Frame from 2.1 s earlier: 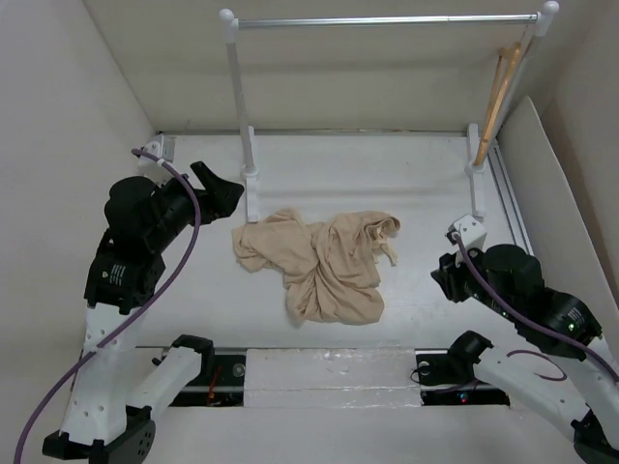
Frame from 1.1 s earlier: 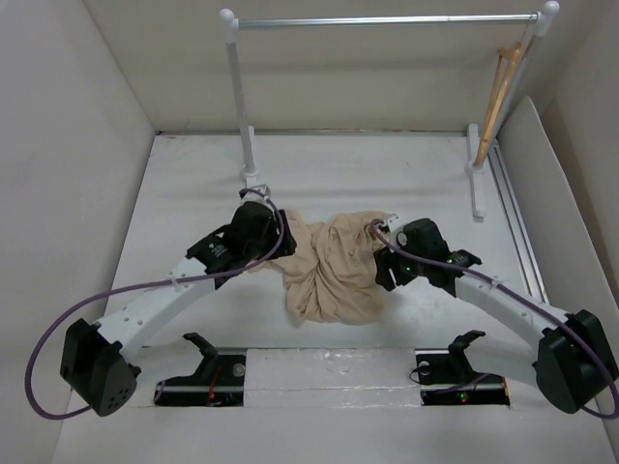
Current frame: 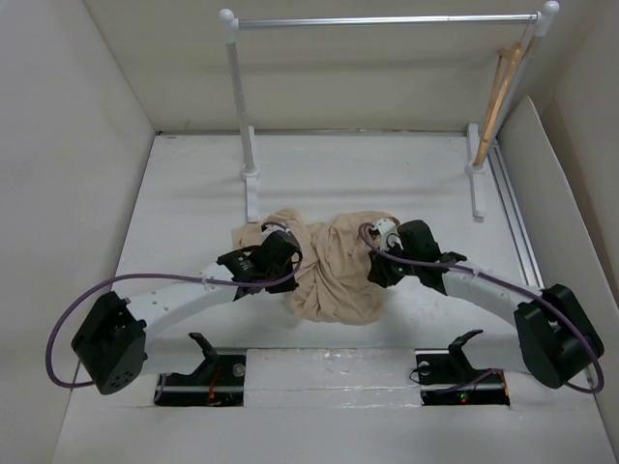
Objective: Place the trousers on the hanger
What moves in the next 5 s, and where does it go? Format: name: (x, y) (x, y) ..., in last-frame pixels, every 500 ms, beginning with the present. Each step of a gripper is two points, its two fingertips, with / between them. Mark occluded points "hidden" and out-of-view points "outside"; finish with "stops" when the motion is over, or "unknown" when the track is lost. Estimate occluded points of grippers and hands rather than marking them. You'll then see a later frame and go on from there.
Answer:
beige trousers: (321, 263) (316, 256) (281, 263) (311, 299) (333, 277) (334, 276) (334, 277) (336, 277) (326, 274) (328, 285) (341, 298)
robot's left gripper: (294, 285)/(296, 284) (246, 203)/(248, 202) (22, 189)/(22, 187) (225, 199)/(227, 198) (231, 184)/(256, 174) (238, 244)/(249, 240) (239, 263)/(248, 259) (242, 261)/(244, 260) (160, 158)/(162, 157) (126, 187)/(128, 185) (165, 187)/(174, 181)
robot's right gripper: (368, 278)/(372, 274) (395, 230)/(395, 230) (533, 188)/(533, 188) (451, 219)/(451, 219) (457, 223)/(457, 223) (449, 219)/(449, 219) (441, 230)/(441, 230) (439, 237)/(439, 237) (486, 197)/(486, 197) (555, 212)/(555, 212) (460, 201)/(460, 201)

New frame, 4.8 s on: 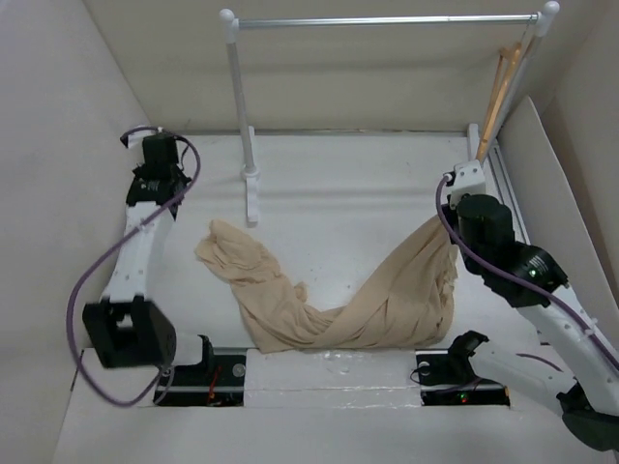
beige trousers: (340, 300) (342, 295) (342, 296) (341, 297) (329, 262) (331, 276) (344, 243) (322, 274) (325, 258) (331, 247) (331, 247)
robot's left gripper: (170, 182)/(172, 181) (190, 226)/(200, 218) (203, 271)/(208, 265) (202, 253)/(203, 252) (108, 162)/(110, 160) (140, 204)/(141, 202) (108, 164)/(109, 162) (142, 187)/(144, 186) (163, 164)/(164, 162) (170, 167)/(190, 148) (239, 216)/(240, 215)
robot's right gripper: (463, 208)/(463, 208) (444, 201)/(444, 201) (442, 211)/(442, 211) (443, 215)/(443, 215) (506, 194)/(506, 194) (483, 187)/(483, 187) (560, 184)/(560, 184) (493, 206)/(493, 206) (493, 190)/(493, 190) (483, 175)/(505, 180) (404, 203)/(404, 203)

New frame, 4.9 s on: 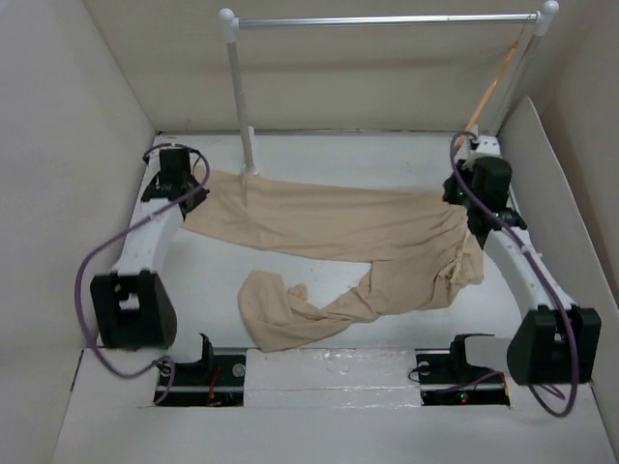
beige trousers: (331, 247) (331, 247) (331, 247) (329, 240) (327, 232) (324, 231) (323, 233) (323, 233) (325, 235) (328, 237) (329, 238)
robot's left gripper: (200, 199)/(201, 198) (250, 289)/(264, 281) (252, 276)/(254, 275) (237, 248)/(238, 247) (219, 192)/(220, 191) (203, 278)/(224, 253) (231, 271)/(241, 265) (247, 264)/(257, 259) (243, 257)/(245, 256) (232, 257)/(244, 251) (242, 255)/(254, 251)
robot's right gripper: (446, 183)/(446, 183) (379, 256)/(382, 254) (384, 279)/(393, 272) (418, 270)/(441, 267) (429, 267)/(451, 267) (433, 268)/(454, 269) (438, 270)/(448, 270) (448, 280)/(465, 288) (483, 275)/(483, 275) (502, 271)/(511, 277) (449, 255)/(470, 261)

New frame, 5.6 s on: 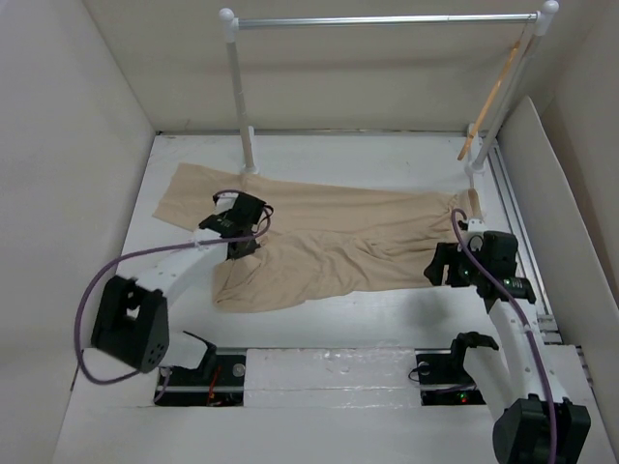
robot's left gripper: (241, 250)/(243, 250) (157, 240)/(159, 238) (130, 271)/(143, 244) (185, 258)/(196, 246) (190, 266)/(198, 259) (190, 266)/(196, 260) (177, 253)/(178, 252) (160, 239)/(161, 238) (184, 234)/(185, 232) (178, 230)/(180, 228) (137, 197)/(139, 196)
robot's right gripper: (424, 271)/(445, 270) (415, 278)/(435, 275) (409, 282)/(428, 275) (395, 291)/(403, 286) (384, 293)/(393, 283) (382, 291)/(391, 281) (388, 289)/(398, 281) (428, 261)/(446, 260) (482, 282)/(500, 294) (486, 274)/(493, 280) (500, 272)/(500, 272)

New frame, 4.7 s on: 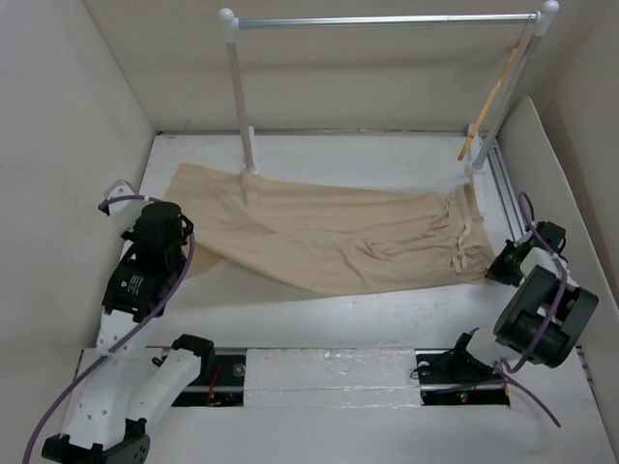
beige trousers: (326, 234) (324, 224) (329, 218) (331, 206) (327, 208) (324, 209) stops
wooden hanger: (494, 92) (494, 92) (494, 92) (494, 92) (487, 86) (481, 81) (490, 88) stops
robot's left gripper: (164, 220)/(166, 219) (145, 186)/(147, 185) (151, 183)/(152, 181) (155, 158)/(156, 157) (159, 165)/(187, 150) (144, 226)/(152, 214) (162, 216)/(166, 211) (162, 216)/(166, 211) (162, 214)/(163, 213) (149, 214)/(150, 213) (150, 232)/(161, 214)
robot's right gripper: (489, 275)/(489, 275) (515, 253)/(515, 253) (506, 209)/(506, 209) (494, 184)/(494, 184) (465, 184)/(489, 190) (417, 206)/(417, 206) (379, 245)/(380, 244) (364, 252)/(366, 251) (360, 250)/(362, 249) (360, 252)/(362, 251) (354, 252)/(357, 250)

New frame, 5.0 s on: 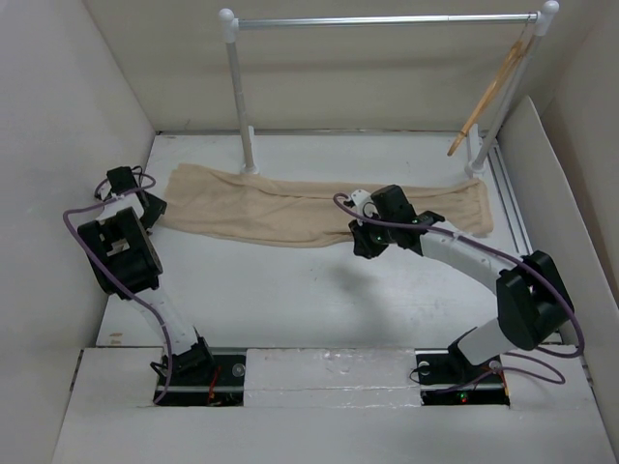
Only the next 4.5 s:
beige trousers: (321, 210) (323, 210) (323, 210) (321, 210) (322, 220) (325, 245) (327, 257) stops
robot's left gripper: (150, 232)/(161, 214) (165, 216)/(169, 210) (163, 217)/(164, 215) (161, 218)/(162, 216) (154, 232)/(155, 230) (146, 258)/(147, 257) (133, 269)/(142, 258) (208, 201)/(210, 200) (226, 229)/(231, 225) (229, 233)/(232, 230)
robot's right gripper: (354, 252)/(357, 250) (353, 254)/(363, 245) (435, 249)/(456, 259) (468, 229)/(475, 235) (482, 250)/(482, 250) (507, 283)/(507, 283) (497, 271)/(513, 284) (439, 236)/(439, 236) (376, 234)/(378, 233) (376, 236)/(382, 233)

